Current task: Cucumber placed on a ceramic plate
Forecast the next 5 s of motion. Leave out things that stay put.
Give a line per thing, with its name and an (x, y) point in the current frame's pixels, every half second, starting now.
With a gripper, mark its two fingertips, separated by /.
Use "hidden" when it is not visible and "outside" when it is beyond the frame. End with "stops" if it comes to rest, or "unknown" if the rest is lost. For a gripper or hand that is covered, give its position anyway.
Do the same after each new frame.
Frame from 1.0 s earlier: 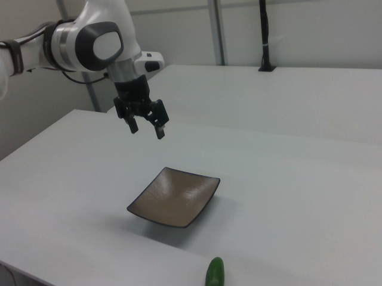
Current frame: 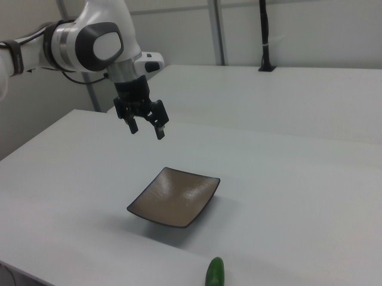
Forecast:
green cucumber: (215, 280) (215, 280) (215, 280) (215, 280) (215, 280) (215, 280) (215, 280) (215, 280) (217, 278) (221, 275) (202, 219)
gripper: (161, 138)/(137, 132) (158, 143)/(132, 139) (176, 170)/(144, 169) (205, 210)/(171, 208) (221, 255)/(185, 246) (238, 279)/(201, 269) outside/(205, 281) outside outside outside (214, 235)/(198, 230)

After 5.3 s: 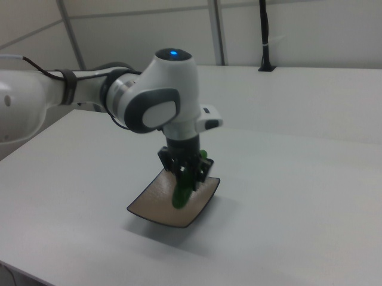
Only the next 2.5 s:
green cucumber: (189, 179) (184, 186) (179, 192) (175, 196) stops
gripper: (197, 190)/(182, 185) (182, 185)/(169, 180) (179, 198)/(166, 193) (185, 198)/(161, 189) (184, 174)/(158, 166) (165, 132)/(139, 122)

